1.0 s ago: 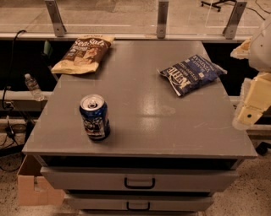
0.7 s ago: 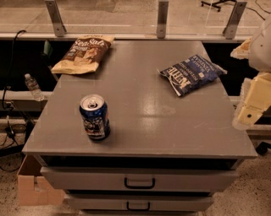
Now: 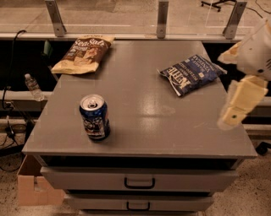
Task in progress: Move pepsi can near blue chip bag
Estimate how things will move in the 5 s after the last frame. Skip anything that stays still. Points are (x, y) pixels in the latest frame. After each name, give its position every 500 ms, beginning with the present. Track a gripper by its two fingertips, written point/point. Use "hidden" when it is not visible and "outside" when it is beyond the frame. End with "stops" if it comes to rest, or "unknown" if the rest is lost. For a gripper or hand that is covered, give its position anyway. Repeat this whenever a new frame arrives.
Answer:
blue pepsi can: (95, 117) (95, 117) (95, 117) (95, 117) (95, 117) (94, 117) (93, 118) (102, 110) (110, 99) (120, 97) (144, 92)
robot gripper with yellow fingers: (223, 126)/(219, 58) (175, 131)/(171, 70) (139, 134)/(134, 76) (120, 140)/(114, 84) (103, 138)/(100, 92) (90, 132)/(90, 98) (83, 126)/(89, 103) (92, 114)/(98, 94) (100, 102)/(107, 84) (111, 100)/(118, 81) (135, 94)/(144, 77)

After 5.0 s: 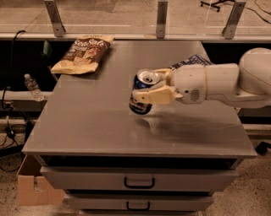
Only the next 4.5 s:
blue pepsi can: (144, 92) (180, 84) (212, 76) (224, 75) (226, 76) (222, 77) (220, 77) stops
robot gripper with yellow fingers: (135, 94)/(144, 77) (171, 87)/(182, 70) (203, 77)/(215, 63) (216, 76)/(228, 63) (218, 75)/(230, 64) (215, 75)/(226, 65) (212, 81)/(223, 66) (210, 86)/(223, 66) (209, 87)/(230, 63) (216, 93)/(242, 65)

